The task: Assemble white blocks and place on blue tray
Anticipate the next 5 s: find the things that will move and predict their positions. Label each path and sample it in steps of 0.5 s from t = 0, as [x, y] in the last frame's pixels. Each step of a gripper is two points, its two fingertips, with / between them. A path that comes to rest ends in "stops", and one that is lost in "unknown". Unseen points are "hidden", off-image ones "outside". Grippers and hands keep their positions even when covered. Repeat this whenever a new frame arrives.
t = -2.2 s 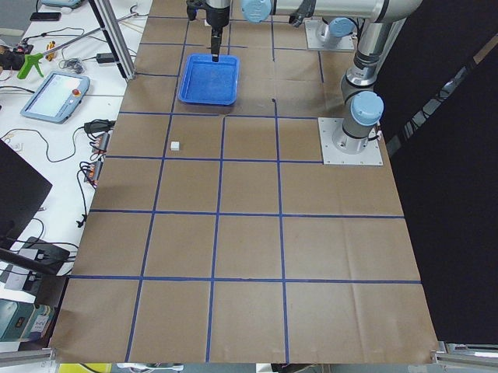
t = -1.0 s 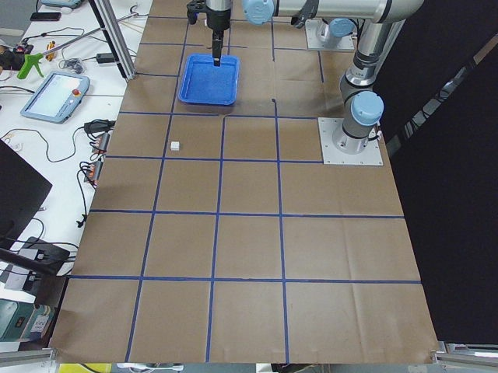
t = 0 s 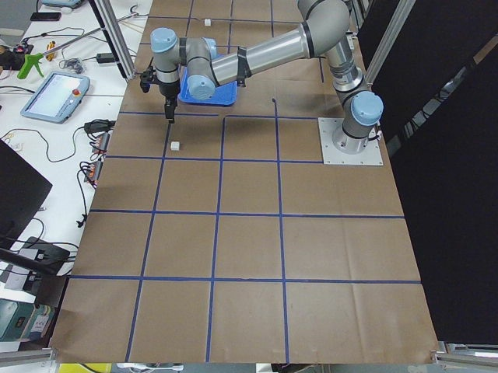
white block: [175, 146] [175, 146] [175, 146] [175, 146] [175, 146] [179, 131] [183, 116] [187, 100] [197, 92] [207, 83] [212, 80]
robot's left gripper: [172, 122]/[174, 107] [161, 137]/[165, 121] [167, 148]/[172, 132] [173, 153]/[179, 137] [174, 151]/[177, 140] [172, 146]/[175, 140] [172, 127]/[177, 122] [191, 93]/[198, 89] [203, 74]/[210, 73] [209, 77]/[216, 76] [208, 81]/[215, 81]
robot's right gripper: outside outside outside outside [214, 14]/[199, 14] [214, 21]/[199, 21] [214, 21]/[200, 20] [215, 22]/[202, 21] [213, 22]/[204, 22] [210, 21]/[205, 21] [208, 13]/[202, 13]

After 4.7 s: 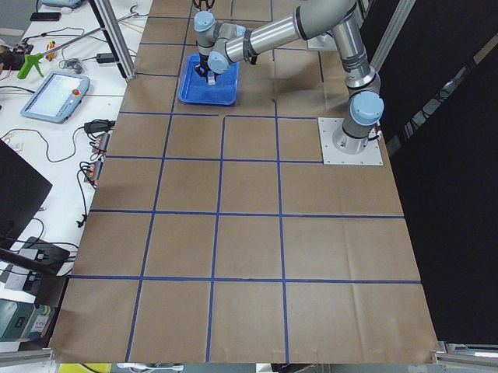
white block: hidden hidden hidden [208, 12] hidden hidden hidden hidden [213, 74] stops
robot's left gripper: [209, 81]/[216, 80] [207, 80]/[214, 79] [209, 81]/[215, 81] [210, 82]/[218, 82] [202, 77]/[220, 77] [198, 70]/[217, 70] [200, 66]/[218, 62] [209, 62]/[221, 53] [216, 52]/[221, 40] [228, 60]/[230, 46] [232, 59]/[232, 43]
robot's right gripper: [209, 19]/[204, 19] [209, 9]/[203, 8] [212, 10]/[205, 10] [213, 13]/[207, 13] [213, 16]/[207, 17] [212, 24]/[206, 25] [210, 44]/[204, 43] [213, 62]/[206, 61] [217, 72]/[211, 71] [220, 77]/[214, 76] [220, 78]/[213, 77]

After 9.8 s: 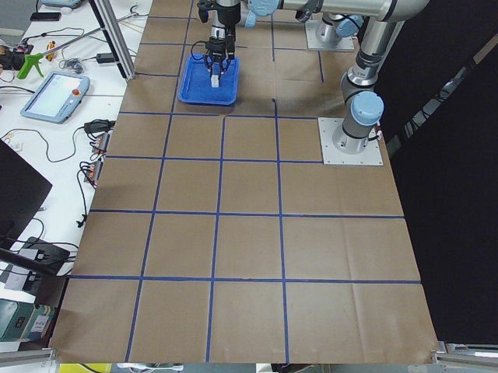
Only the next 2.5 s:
robot's right gripper: [221, 80]/[212, 78] [225, 79]/[208, 75] [224, 76]/[207, 73] [224, 67]/[208, 63] [223, 44]/[208, 39] [227, 15]/[218, 7]

